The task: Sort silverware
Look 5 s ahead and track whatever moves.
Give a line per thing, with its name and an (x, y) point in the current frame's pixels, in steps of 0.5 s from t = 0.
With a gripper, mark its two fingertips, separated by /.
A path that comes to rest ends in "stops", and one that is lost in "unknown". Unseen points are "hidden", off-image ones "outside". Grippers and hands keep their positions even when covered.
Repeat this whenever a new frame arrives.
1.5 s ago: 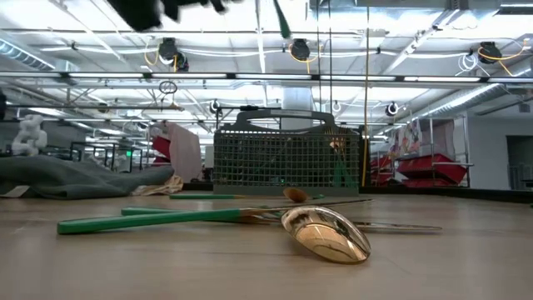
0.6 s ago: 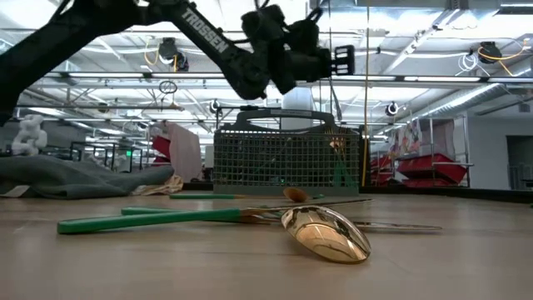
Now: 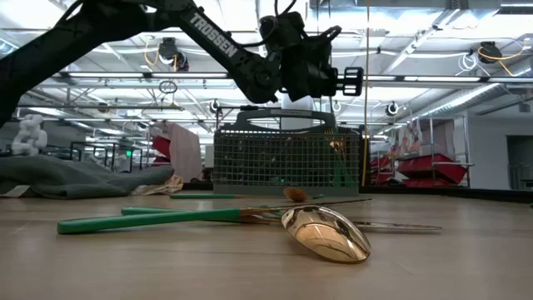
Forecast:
gold fork with green handle: (332, 107) (337, 120) (341, 134) (342, 140) (340, 143) stops
robot's left gripper: (331, 75)/(331, 76) (335, 96)/(336, 96) (343, 100)/(351, 101) (343, 76)/(351, 77) (341, 99)/(351, 101) (314, 81)/(327, 88) (297, 38)/(309, 46) outside outside outside outside
robot's right gripper: outside outside outside outside/(417, 0) (411, 0)/(416, 1) (411, 0)/(416, 1) (414, 2)/(419, 3) (418, 8)/(422, 8) (412, 15)/(416, 15) (398, 16)/(402, 17) (390, 23)/(393, 24)

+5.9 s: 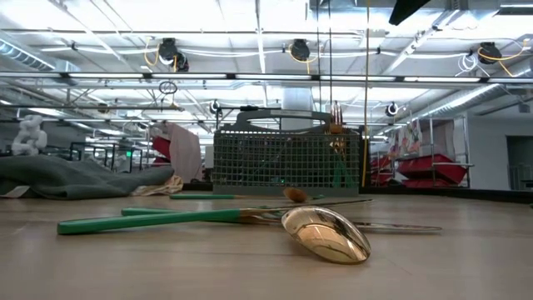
gold knife with green handle: hidden hidden (4, 216) (5, 211) (3, 209) (3, 208) (3, 208) (3, 208) (6, 208) (41, 208) (152, 205)
robot's left gripper: outside outside outside outside outside outside outside outside outside (36, 207)/(36, 207) (160, 192)/(160, 192)
robot's right gripper: (389, 25)/(392, 25) (389, 25)/(392, 25) (389, 25)/(392, 25) (389, 25)/(392, 25) (389, 25)/(392, 25) (389, 25)/(392, 25) (389, 25)/(392, 26) (389, 25)/(392, 26) (389, 25)/(392, 26) (385, 27)/(388, 27) (364, 56)/(365, 55)

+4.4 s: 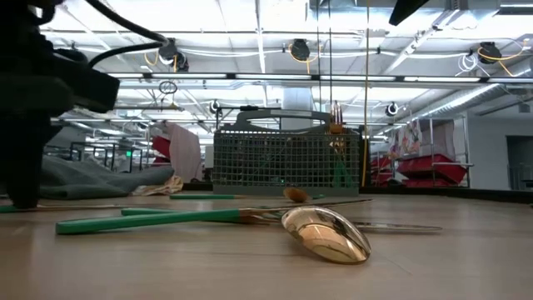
gold knife with green handle: (18, 208) (130, 206) (197, 204) (208, 203) (208, 203) (209, 203) (211, 203) (223, 203) (257, 203) stops
robot's left gripper: (27, 208)/(27, 208) (129, 198)/(129, 198) (215, 176)/(215, 176) (150, 118)/(151, 117) (71, 115)/(70, 116) (19, 104)/(15, 105) (10, 102)/(6, 103) (14, 101)/(10, 102) (41, 100)/(37, 102) (31, 100)/(27, 101) (15, 97)/(11, 99)
robot's right gripper: (389, 25)/(392, 26) (365, 49)/(366, 48) (341, 72)/(341, 72) (264, 120)/(260, 121) (188, 132)/(183, 134) (184, 201)/(182, 194) (220, 228)/(219, 227) (230, 211)/(230, 210) (288, 196)/(287, 196) (260, 190)/(253, 186) (236, 188)/(230, 185)

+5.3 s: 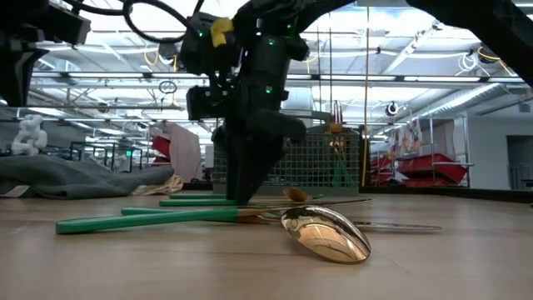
gold knife with green handle: (257, 203) (258, 203) (261, 199) (270, 178) (286, 133) (258, 84) (237, 49) (260, 30) (302, 12) (303, 50) (304, 92)
robot's left gripper: (16, 97)/(12, 99) (13, 102)/(9, 103) (14, 102)/(9, 103) (13, 101)/(8, 102) (16, 101)/(11, 103) (30, 100)/(26, 101) (48, 97)/(46, 98) (51, 95)/(48, 96) (51, 92)/(48, 93) (51, 92)/(49, 93) (56, 91)/(55, 92)
robot's right gripper: (238, 207)/(230, 202) (255, 236)/(253, 235) (252, 219)/(252, 219) (258, 181)/(258, 181) (275, 136)/(275, 136) (245, 82)/(245, 82) (223, 42)/(223, 42) (256, 23)/(256, 23) (297, 6)/(297, 6) (302, 38)/(302, 38) (306, 78)/(306, 78)

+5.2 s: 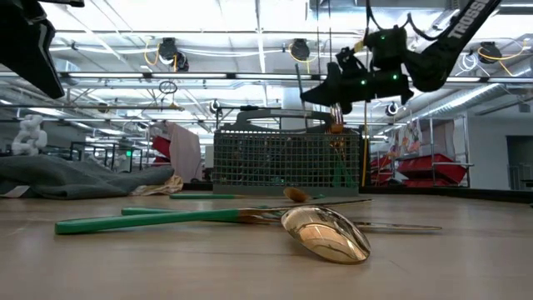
gold knife with green handle: (305, 112) (306, 116) (296, 142) stops
small gold spoon with green handle: (303, 195) (303, 195) (303, 195) (303, 195) (303, 195) (300, 195) (291, 195) (288, 195) (287, 195) (287, 195) (277, 170)
robot's left gripper: (59, 90)/(58, 91) (60, 90)/(59, 90) (60, 90)/(59, 90) (67, 87)/(66, 88) (74, 84)/(73, 84) (75, 84)/(74, 84) (78, 82)/(78, 82) (78, 82)/(78, 82) (78, 83)/(77, 83) (76, 95)/(75, 96) (72, 97)/(71, 97)
robot's right gripper: (300, 98)/(300, 98) (301, 103)/(301, 104) (300, 100)/(304, 104) (309, 78)/(307, 83) (320, 164)/(314, 160) (310, 185)/(300, 181) (309, 207)/(307, 206) (282, 171)/(278, 169) (276, 183)/(271, 181) (274, 192)/(269, 188) (254, 200)/(253, 195)

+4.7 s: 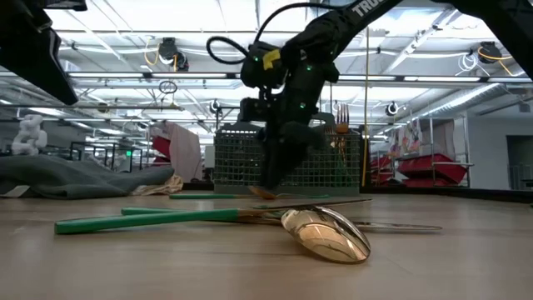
small gold spoon with green handle: (287, 195) (272, 157) (256, 119) (263, 80) (270, 80) (264, 118) (271, 142) (276, 156) stops
gold knife with green handle: (232, 197) (232, 197) (232, 197) (232, 197) (232, 197) (232, 197) (232, 197) (232, 197) (232, 197) (235, 197) (251, 197)
robot's left gripper: (73, 96)/(72, 97) (72, 97)/(71, 97) (72, 97)/(71, 97) (73, 96)/(72, 96) (77, 94)/(76, 95) (74, 96)/(73, 96) (75, 95)/(74, 95) (90, 88)/(89, 87) (77, 93)/(76, 93) stops
robot's right gripper: (265, 189)/(260, 185) (253, 204)/(254, 199) (234, 160)/(234, 160) (240, 9)/(240, 9) (268, 42)/(268, 42) (252, 86)/(252, 87) (247, 77)/(250, 84) (227, 109)/(226, 111) (207, 170)/(205, 170) (215, 200)/(213, 198) (236, 219)/(236, 219)

